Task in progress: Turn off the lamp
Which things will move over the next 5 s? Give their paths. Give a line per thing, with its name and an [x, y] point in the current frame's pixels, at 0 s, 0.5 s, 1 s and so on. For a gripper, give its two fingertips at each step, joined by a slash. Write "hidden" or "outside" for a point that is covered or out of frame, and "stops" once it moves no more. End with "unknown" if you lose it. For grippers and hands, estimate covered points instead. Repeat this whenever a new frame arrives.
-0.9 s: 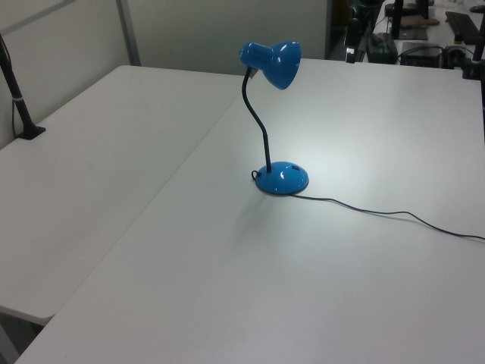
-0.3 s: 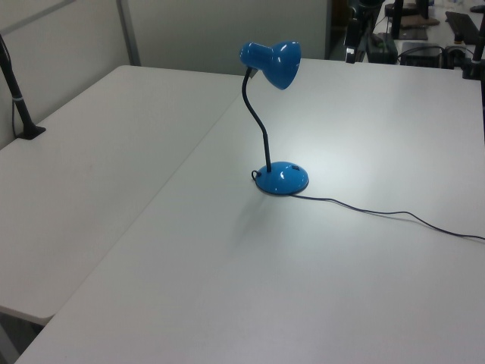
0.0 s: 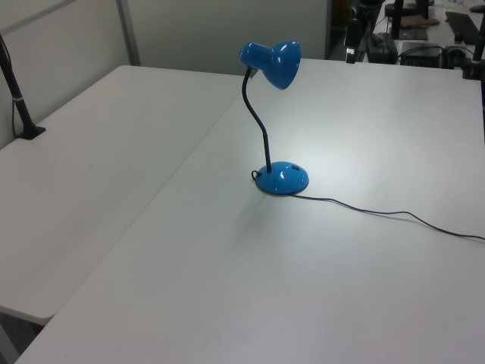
gripper: [361, 51]/[351, 63] [359, 59]/[359, 72] [352, 90]/[354, 103] [331, 121]/[330, 123] [311, 148]/[311, 149] [303, 161]/[302, 161] [299, 167]/[299, 167] [299, 168]/[299, 168] [300, 168]/[299, 168] [312, 176]/[312, 176] [355, 144]/[354, 146]

